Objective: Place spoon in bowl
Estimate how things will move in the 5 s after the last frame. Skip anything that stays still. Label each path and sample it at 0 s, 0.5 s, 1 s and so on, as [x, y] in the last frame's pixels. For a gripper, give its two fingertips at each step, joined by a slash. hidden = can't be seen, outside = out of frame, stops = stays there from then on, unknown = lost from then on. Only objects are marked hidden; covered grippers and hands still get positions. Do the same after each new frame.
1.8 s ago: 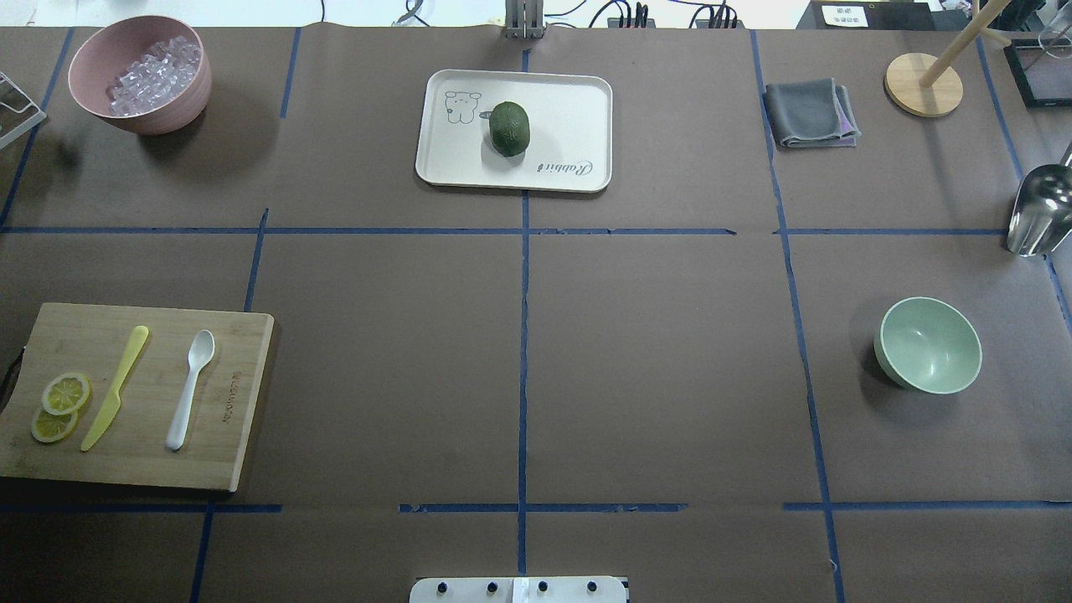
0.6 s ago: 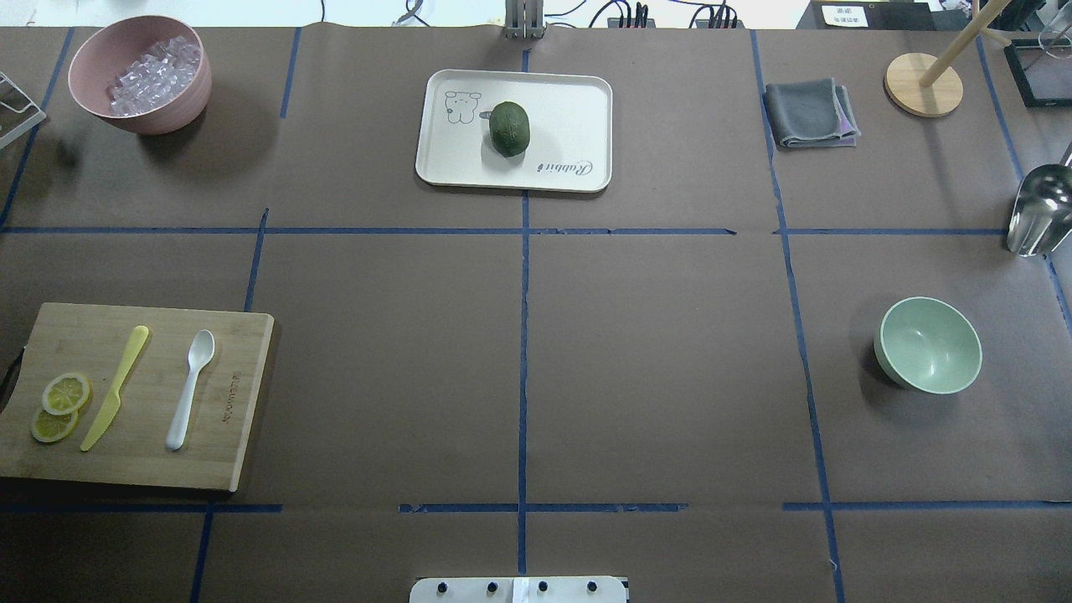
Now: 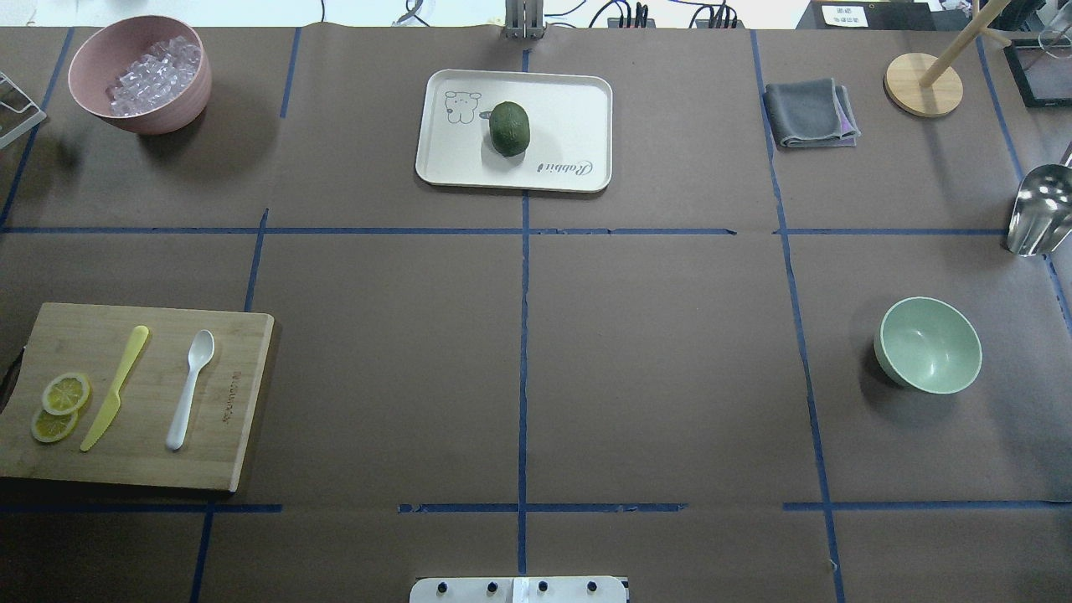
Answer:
light green bowl: [928, 345] [928, 345] [928, 345] [928, 345] [866, 340] [800, 335] [640, 345] [523, 350] stops
robot's left gripper: outside outside outside outside outside outside outside outside outside outside outside/[39, 273]
robot's right gripper: outside [992, 323]/[1048, 325] [959, 343]/[1013, 343] [954, 343]/[989, 343] [958, 340]/[961, 340] [825, 340]/[827, 341] [621, 362]/[624, 362] [572, 361]/[575, 362] [569, 357]/[573, 359] [560, 327]/[610, 345] [671, 282]/[736, 307]

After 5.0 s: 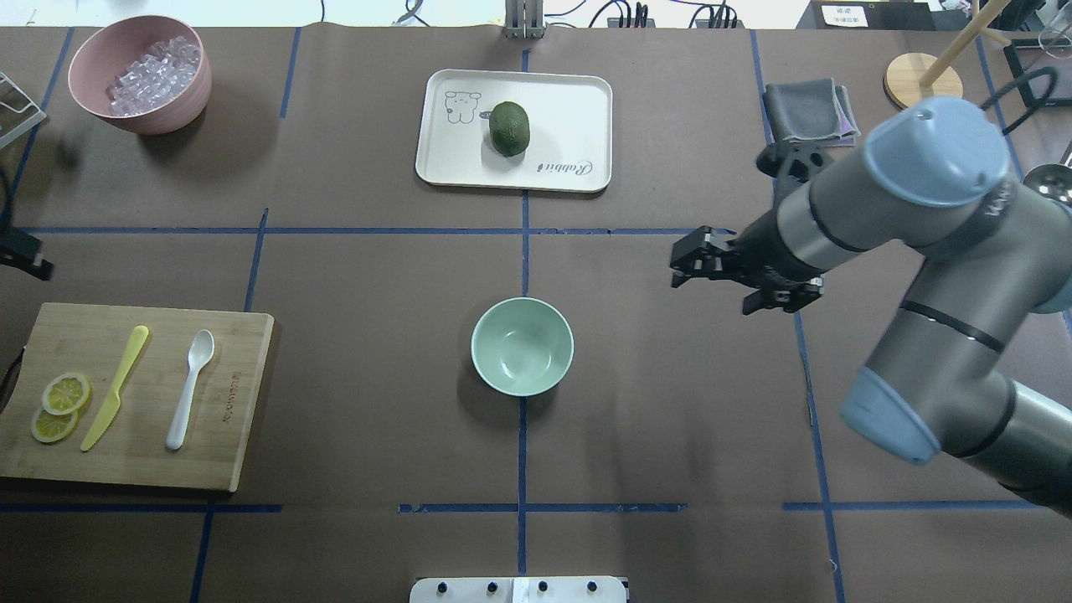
white plastic spoon: [191, 387] [191, 387] [191, 387] [191, 387] [191, 387] [191, 387] [191, 387] [198, 385] [268, 362] [403, 339] [489, 345]
robot's left gripper: outside/[52, 276] [99, 322]/[164, 324] [165, 348]/[222, 358] [180, 360]/[230, 374] [173, 364]/[221, 377] [175, 367]/[219, 379] [188, 373]/[206, 378] [197, 373]/[207, 375] [282, 345]/[291, 347] [412, 322]/[422, 324] [494, 337]/[505, 338]
robot's right gripper: [680, 282]/[745, 306] [761, 280]/[826, 295] [765, 278]/[830, 293] [764, 277]/[829, 292] [765, 278]/[830, 293] [765, 278]/[830, 293] [764, 278]/[830, 293] [764, 278]/[829, 293] [771, 273]/[837, 289] [784, 266]/[850, 283] [785, 266]/[851, 283]

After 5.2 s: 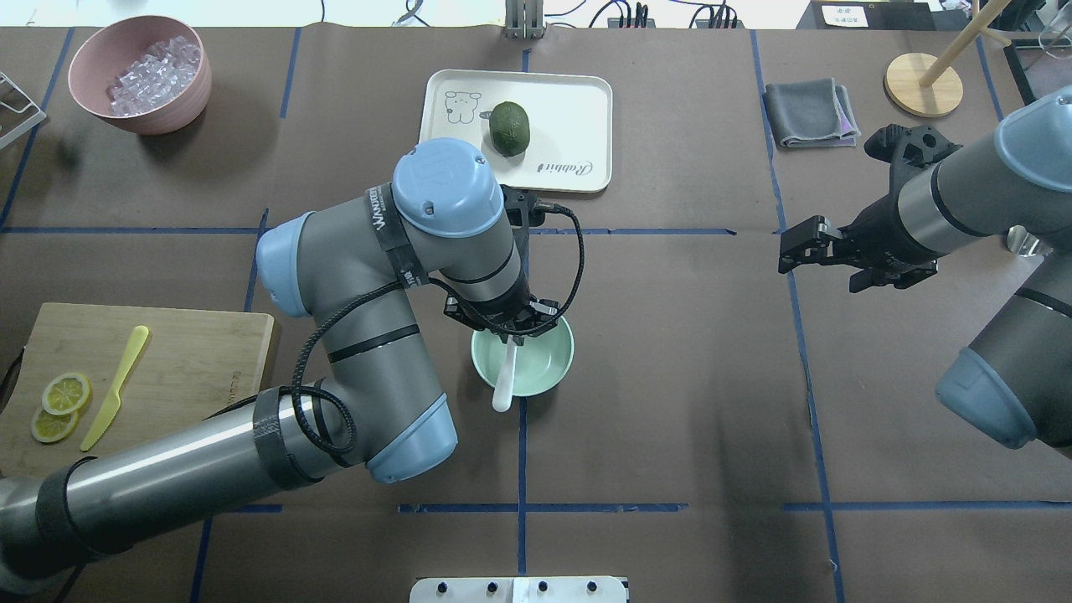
white plastic spoon: [511, 350] [520, 350] [520, 357] [519, 364] [518, 372] stops
robot's left gripper: [507, 336]/[518, 337] [520, 332]/[530, 333] [508, 331]/[544, 335] [402, 268]/[464, 272] [180, 211]/[239, 226] outside outside outside outside outside outside
robot's right gripper: [785, 266]/[851, 283] [786, 267]/[852, 284] [785, 268]/[851, 285] [822, 264]/[889, 276] [963, 250]/[1030, 251] outside outside stops

